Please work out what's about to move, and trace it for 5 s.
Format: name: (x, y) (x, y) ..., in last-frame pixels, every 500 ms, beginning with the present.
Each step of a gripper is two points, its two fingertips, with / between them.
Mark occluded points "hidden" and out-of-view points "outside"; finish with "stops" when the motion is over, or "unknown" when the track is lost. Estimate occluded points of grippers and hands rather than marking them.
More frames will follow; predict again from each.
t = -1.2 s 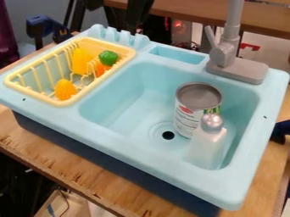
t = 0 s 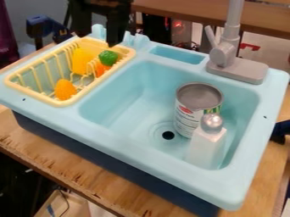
orange toy carrot piece with green top: (106, 64) (106, 64) (106, 64) (105, 64) (104, 63) (102, 62) (112, 23) (121, 32) (129, 86) (133, 115) (129, 122)
black robot gripper: (81, 36)/(113, 46) (87, 47)/(116, 54) (92, 52)/(120, 59) (91, 55)/(118, 61) (87, 58)/(111, 62) (87, 59)/(107, 61) (99, 20)/(120, 20) (105, 24)/(129, 29) (111, 73)/(136, 84) (115, 104)/(139, 117) (111, 113)/(134, 126)

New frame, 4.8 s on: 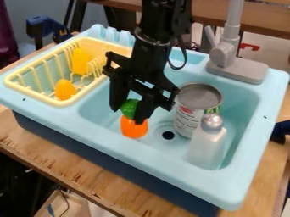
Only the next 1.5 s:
orange toy carrot piece with green top: (133, 119) (124, 125) (121, 127) (120, 126)
black robot gripper: (115, 110)/(139, 123) (107, 112)/(132, 125) (110, 88)/(144, 105) (101, 30)/(142, 49)

